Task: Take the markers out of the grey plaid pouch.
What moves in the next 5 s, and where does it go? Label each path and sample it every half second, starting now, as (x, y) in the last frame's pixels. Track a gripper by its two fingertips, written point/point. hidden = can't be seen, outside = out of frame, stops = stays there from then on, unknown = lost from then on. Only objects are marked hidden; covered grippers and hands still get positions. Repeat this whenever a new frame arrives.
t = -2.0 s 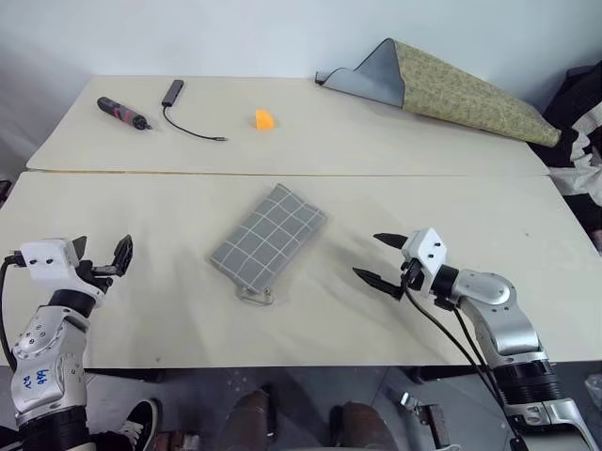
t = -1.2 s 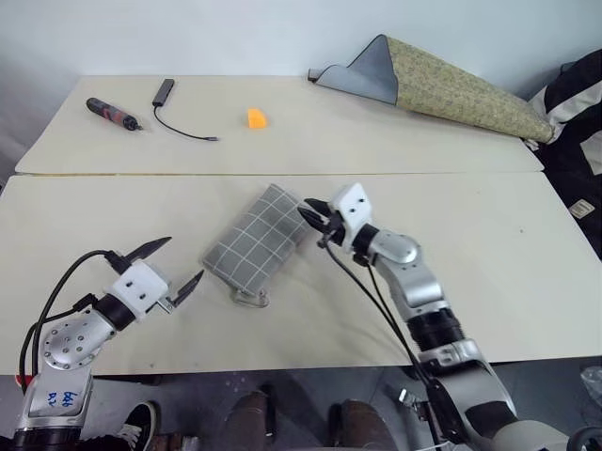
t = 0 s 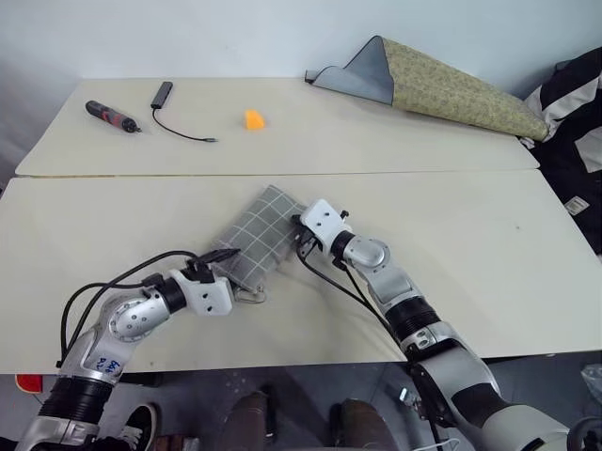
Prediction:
grey plaid zipper pouch: (263, 240) (259, 231) (267, 228) (272, 229) (276, 232) (282, 239) (281, 240) (290, 242) (293, 244) (297, 247) (306, 252)
left gripper: (241, 250)/(237, 276) (238, 250)/(234, 262) (247, 246)/(242, 260) (251, 247)/(244, 261) (250, 252)/(246, 263) (242, 257)/(240, 265) (229, 250)/(235, 257) (238, 253)/(245, 261) (243, 255)/(250, 263) (250, 258)/(256, 266) (262, 265)/(265, 273)
right gripper: (294, 215)/(291, 219) (297, 208)/(288, 220) (279, 272)/(269, 289) (275, 264)/(264, 275) (298, 260)/(292, 266) (338, 231)/(333, 237) (363, 234)/(357, 245) (384, 195)/(369, 219) (347, 213)/(338, 228) (305, 238)/(303, 242) (300, 243)/(299, 249)

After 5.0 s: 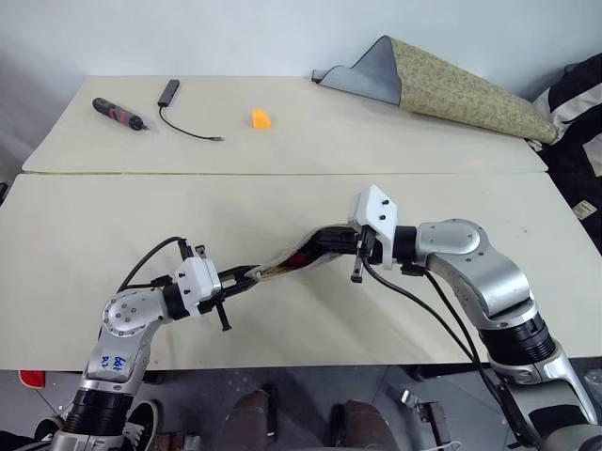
grey plaid zipper pouch: (306, 252) (310, 248) (309, 245) (309, 244) (311, 244) (312, 244) (308, 243) (306, 243) (307, 240) stops
black marker with red cap: (312, 253) (312, 252) (311, 250) (311, 249) (315, 249) (320, 248) (326, 244) (333, 229) (348, 171) (448, 200) (437, 245)
left gripper: (262, 265)/(265, 273) (262, 257)/(266, 268) (263, 257)/(266, 268) (265, 256)/(267, 268) (272, 256)/(275, 268) (273, 254)/(278, 266) (265, 250)/(272, 258) (258, 246)/(266, 252) stops
right gripper: (300, 243)/(299, 249) (297, 248)/(297, 256) (295, 243)/(295, 256) (295, 240)/(295, 256) (297, 244)/(298, 258) (300, 243)/(301, 257) (305, 238)/(305, 249) (313, 221)/(310, 232) (326, 155)/(320, 169) (432, 192)/(426, 196) (422, 231)/(409, 244)

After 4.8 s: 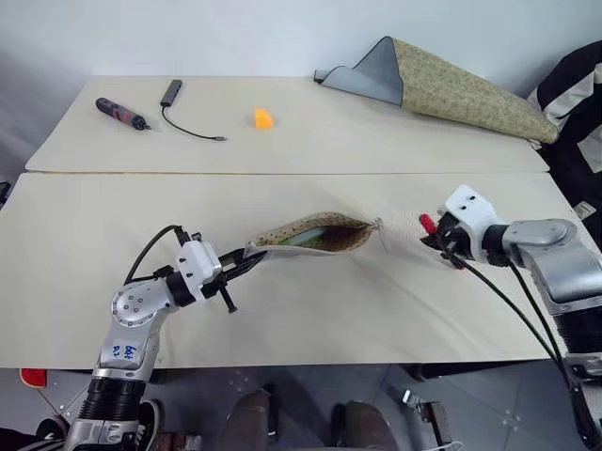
grey plaid zipper pouch: (308, 238) (308, 239) (313, 239) (316, 241) (315, 241) (312, 241) (313, 242) (319, 241) (317, 238) (299, 231) (279, 216)
black marker with red cap: (442, 242) (430, 249) (429, 251) hidden hidden hidden (429, 251) (429, 251) hidden (429, 251) (429, 251)
green highlighter: (299, 240) (299, 240) (304, 240) hidden hidden hidden hidden hidden hidden (322, 219) (377, 216)
left gripper: (260, 245)/(267, 251) (261, 248)/(268, 254) (263, 245)/(271, 252) (273, 246)/(279, 255) (278, 246)/(282, 258) (278, 247)/(283, 260) (280, 248)/(285, 261) (273, 246)/(282, 259) (264, 243)/(274, 254) (258, 242)/(266, 249) (233, 230)/(243, 233)
right gripper: (426, 234)/(420, 240) (417, 225)/(394, 252) (368, 179)/(361, 196) (325, 216)/(322, 230) (301, 236)/(299, 250) (300, 235)/(299, 252) (298, 240)/(299, 252) (300, 240)/(300, 250) (304, 228)/(299, 239) (321, 202)/(312, 220) (376, 199)/(365, 211)

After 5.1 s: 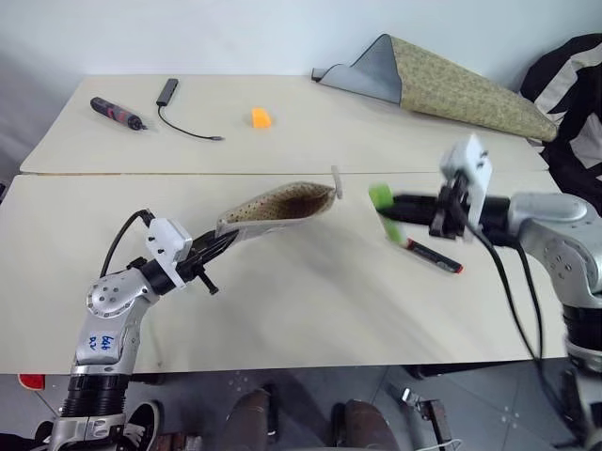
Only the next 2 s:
grey plaid zipper pouch: (275, 213) (280, 211) (252, 193) (206, 202) (160, 211)
green highlighter: (388, 215) (374, 265) stops
left gripper: (229, 227)/(239, 230) (233, 227)/(244, 230) (216, 212)/(224, 214) (189, 228)/(209, 236) (162, 244)/(195, 258)
right gripper: (387, 198)/(376, 210) (369, 251)/(361, 264) (359, 186)/(338, 216) (358, 194)/(338, 226) (357, 202)/(338, 235)

